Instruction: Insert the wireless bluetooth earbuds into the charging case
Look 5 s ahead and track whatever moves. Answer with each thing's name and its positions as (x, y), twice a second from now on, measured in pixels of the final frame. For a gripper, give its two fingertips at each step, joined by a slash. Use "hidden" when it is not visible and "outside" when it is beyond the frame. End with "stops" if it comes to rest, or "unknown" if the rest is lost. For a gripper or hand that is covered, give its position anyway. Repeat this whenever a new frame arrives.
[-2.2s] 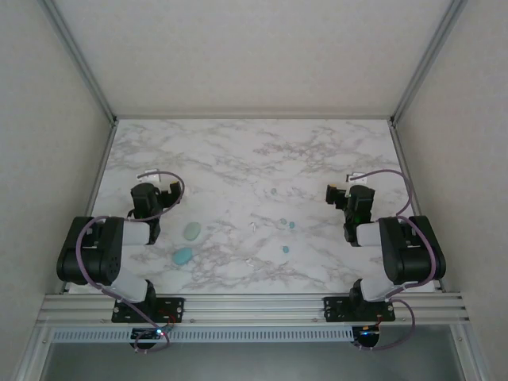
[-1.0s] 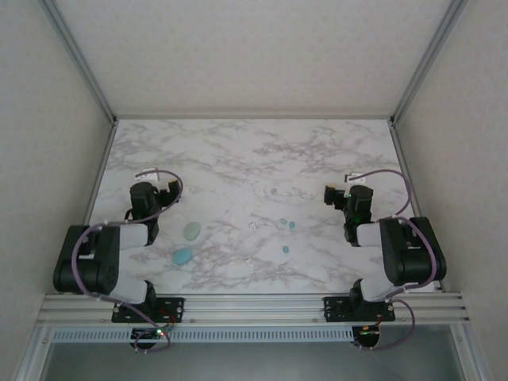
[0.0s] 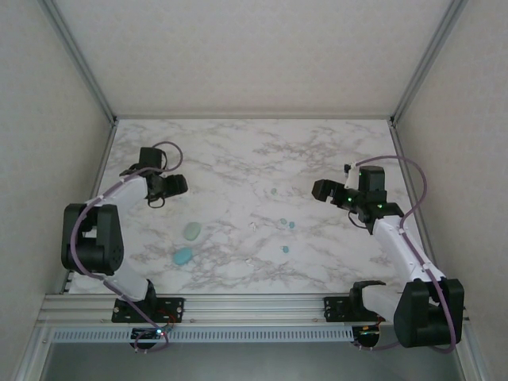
white charging case: (183, 191) hidden hidden hidden hidden hidden hidden (236, 207) stops
robot's left gripper: (162, 193)/(181, 188) (167, 193)/(186, 190) (174, 194)/(191, 192) (197, 195)/(212, 196) (231, 203)/(244, 209) (228, 204)/(244, 211) (203, 182)/(228, 185) (164, 180)/(190, 172) (155, 182)/(181, 172) stops
robot's right gripper: (314, 188)/(335, 194) (313, 196)/(334, 205) (314, 199)/(335, 209) (311, 198)/(330, 209) (303, 202)/(320, 213) (290, 199)/(307, 204) (267, 200)/(282, 192) (247, 204)/(255, 189) (239, 216)/(245, 199) (237, 214)/(241, 200) (237, 217)/(240, 199)

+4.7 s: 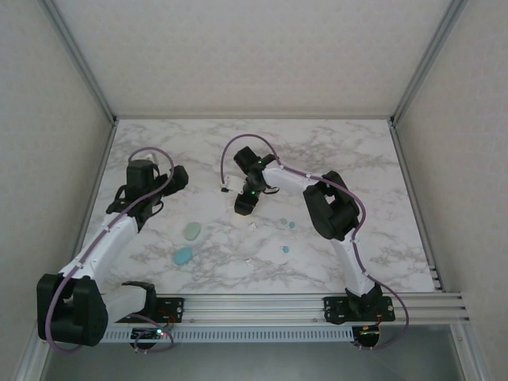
white charging case: (236, 207) (236, 207) (236, 206) (237, 197) (239, 178) (240, 170) (240, 170) (240, 171) (238, 166) (235, 162) (235, 161)
robot's left gripper: (153, 183)/(179, 172) (154, 181)/(179, 170) (153, 183)/(178, 172) (172, 178)/(191, 168) (217, 165)/(228, 165) (234, 172)/(242, 175) (239, 175)/(243, 177) (241, 177)/(243, 178) (231, 169)/(233, 173) (234, 160)/(238, 165) (235, 159)/(239, 163)
robot's right gripper: (237, 212)/(241, 200) (236, 216)/(237, 197) (236, 216)/(236, 204) (236, 204)/(238, 192) (241, 181)/(245, 168) (241, 181)/(245, 168) (240, 183)/(243, 169) (240, 185)/(244, 169) (258, 163)/(271, 149) (246, 153)/(255, 163) (234, 153)/(239, 166)

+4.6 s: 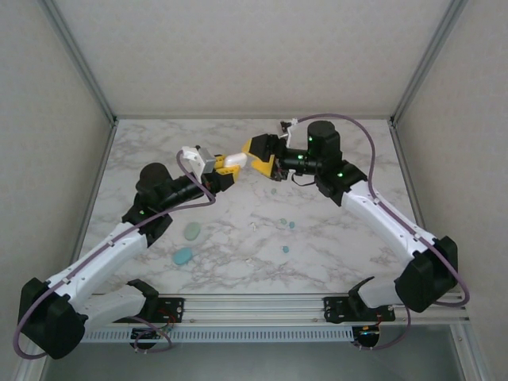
white charging case: (235, 161) (235, 161) (234, 160) (235, 161) (235, 161) (236, 160) (236, 160) (236, 160) (237, 160) (237, 160) (245, 166)
robot's left gripper: (235, 160)/(238, 165) (235, 158)/(239, 163) (236, 158)/(239, 163) (237, 160)/(240, 164) (236, 158)/(240, 163) (237, 156)/(242, 162) (236, 155)/(243, 163) (237, 153)/(244, 161) (238, 157)/(244, 165) (239, 157)/(243, 162) (244, 164)/(247, 169)
robot's right gripper: (243, 151)/(250, 165) (234, 154)/(239, 165) (234, 155)/(240, 162) (232, 155)/(241, 164) (232, 154)/(236, 165) (235, 155)/(237, 166) (236, 154)/(238, 166) (237, 154)/(239, 165) (237, 154)/(239, 165) (237, 153)/(239, 164) (262, 152)/(276, 158)

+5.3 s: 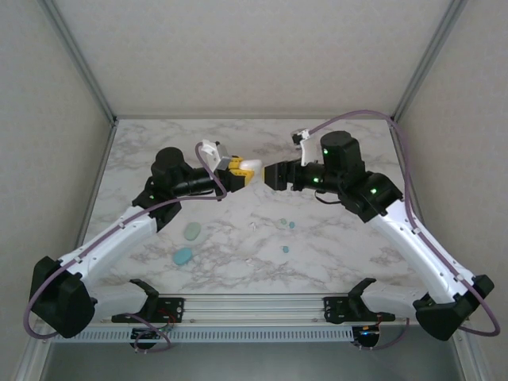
white charging case: (251, 167) (252, 169) (250, 168) (242, 171) (219, 176) (203, 177) (203, 176) (205, 176) stops
robot's left gripper: (250, 165)/(252, 170) (253, 168)/(254, 173) (253, 171)/(255, 176) (244, 172)/(247, 177) (216, 178)/(220, 182) (198, 178)/(203, 183) (201, 178)/(205, 183) (202, 178)/(207, 183) (202, 178)/(207, 183) (204, 178)/(208, 183) (206, 177)/(211, 182)
robot's right gripper: (262, 172)/(278, 168) (258, 175)/(274, 171) (259, 166)/(276, 164) (271, 160)/(287, 159) (273, 211)/(286, 211) (244, 218)/(256, 215) (247, 225)/(258, 222) (244, 225)/(255, 222) (246, 228)/(255, 225) stops

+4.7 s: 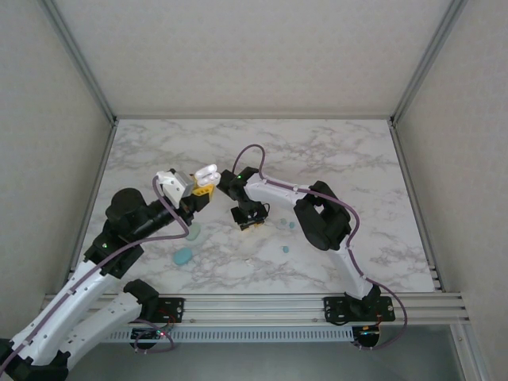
white charging case: (207, 176) (208, 176) (209, 175) (214, 173) (223, 170) (233, 169) stops
robot's left gripper: (205, 178)/(210, 183) (207, 177)/(212, 181) (207, 177)/(212, 181) (207, 177)/(212, 181) (216, 172)/(220, 177) (234, 171)/(238, 175) stops
robot's right gripper: (246, 229)/(253, 227) (246, 229)/(254, 226) (245, 228)/(255, 226) (247, 227)/(254, 226) (258, 182)/(265, 181) (256, 159)/(263, 158) (243, 161)/(249, 160) (241, 164)/(248, 161) (240, 168)/(247, 164) (237, 171)/(247, 166) (233, 175)/(251, 167)

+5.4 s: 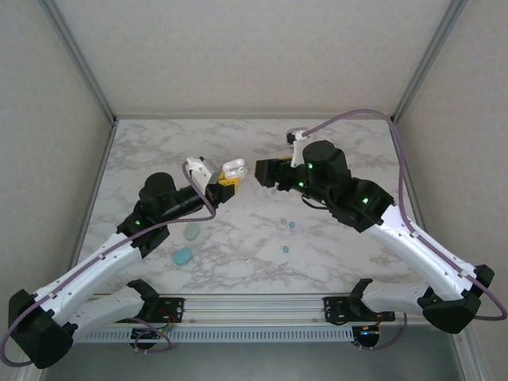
white charging case: (234, 170) (213, 169) (202, 171) (206, 172) (206, 172) (208, 172) (215, 170) (233, 166) (247, 168) stops
white earbud: (241, 171) (221, 170) (211, 172) (214, 172) (214, 172) (216, 172) (222, 170) (239, 167) (254, 168) hidden hidden
robot's left gripper: (233, 172)/(237, 176) (211, 171)/(215, 176) (202, 174)/(206, 178) (204, 174)/(209, 178) (205, 174)/(209, 178) (206, 174)/(210, 178) (211, 173)/(216, 177) (232, 167)/(236, 171) (248, 170)/(252, 174) stops
robot's right gripper: (256, 164)/(276, 162) (264, 213)/(280, 213) (243, 261)/(257, 254) (241, 264)/(252, 258) (244, 265)/(252, 260) (246, 263)/(252, 260) (250, 235)/(256, 233) (274, 176)/(281, 177) (256, 164)/(261, 165) (244, 165)/(250, 167) (243, 165)/(249, 167)

